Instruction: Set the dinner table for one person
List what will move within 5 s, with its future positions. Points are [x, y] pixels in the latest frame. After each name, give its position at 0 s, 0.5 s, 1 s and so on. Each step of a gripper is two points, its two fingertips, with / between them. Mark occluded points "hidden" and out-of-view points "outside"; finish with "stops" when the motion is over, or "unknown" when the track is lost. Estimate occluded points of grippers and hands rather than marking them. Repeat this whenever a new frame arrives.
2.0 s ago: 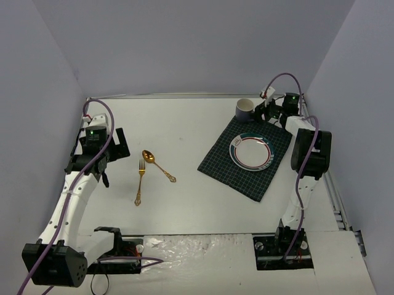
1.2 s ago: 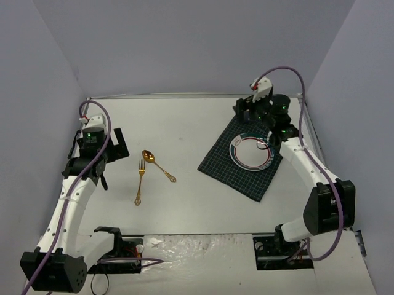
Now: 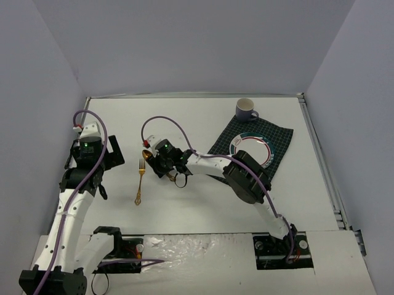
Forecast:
gold spoon: [158, 165] [159, 166] [177, 159] [219, 142] [263, 127] [272, 127] [273, 129] stops
robot's right gripper: [157, 171]/[164, 165] [157, 165]/[157, 164] [170, 168]/[170, 168] [235, 126]/[235, 126] [261, 125]/[261, 125] [271, 123]/[271, 123] [273, 127]/[273, 127] [274, 130]/[274, 130] stops

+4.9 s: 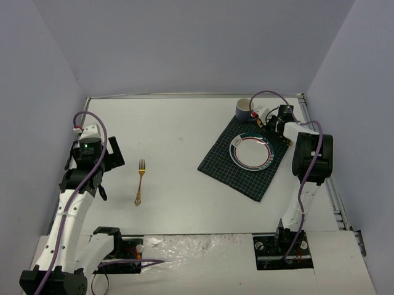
robot's left gripper: [95, 163]/[117, 156] [95, 163]/[117, 156] [95, 164]/[117, 157] [95, 164]/[117, 157] [96, 163]/[118, 156] [108, 166]/[129, 160] [126, 176]/[146, 174] [128, 162]/[144, 162] [138, 162]/[146, 163] [143, 161]/[148, 162] [147, 165]/[147, 165]
robot's right gripper: [273, 131]/[273, 131] [273, 130]/[273, 130] [274, 127]/[274, 127] [274, 127]/[275, 126] [279, 113]/[288, 108] [257, 124]/[275, 122] [249, 152]/[268, 151] [242, 163]/[258, 161] [239, 166]/[255, 163] stops

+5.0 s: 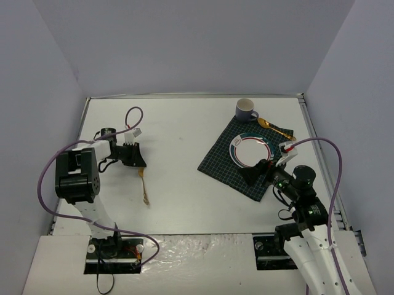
gold fork: [143, 183] [172, 178] [201, 173] [227, 170] [235, 173] [236, 174] [236, 175] stops
robot's left gripper: [147, 165]/[147, 165] [147, 153]/[147, 153] [187, 148]/[187, 148] [212, 149]/[212, 149] [219, 153]/[219, 153] [220, 155]/[220, 155] [219, 157]/[220, 157] [214, 159]/[221, 159] [206, 161]/[219, 159] [193, 145]/[214, 144] [148, 143]/[171, 141]
robot's right gripper: [239, 168]/[255, 164] [239, 169]/[255, 164] [241, 167]/[256, 163] [244, 167]/[261, 163] [244, 169]/[262, 164] [244, 170]/[261, 165] [244, 170]/[261, 166] [244, 171]/[261, 166] [245, 170]/[263, 166] [257, 162]/[278, 160] [268, 155]/[291, 158]

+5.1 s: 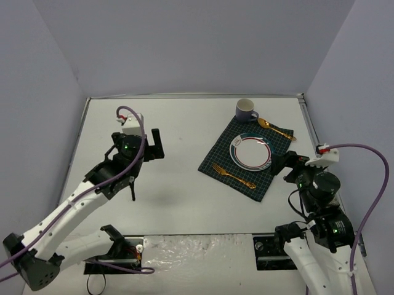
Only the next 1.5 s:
robot's left gripper: [135, 144]/[159, 142] [96, 156]/[123, 154] [85, 171]/[112, 166] [81, 173]/[108, 166]
robot's right gripper: [273, 153]/[296, 157] [304, 157]/[333, 164] [310, 163]/[340, 170] [309, 163]/[338, 170]

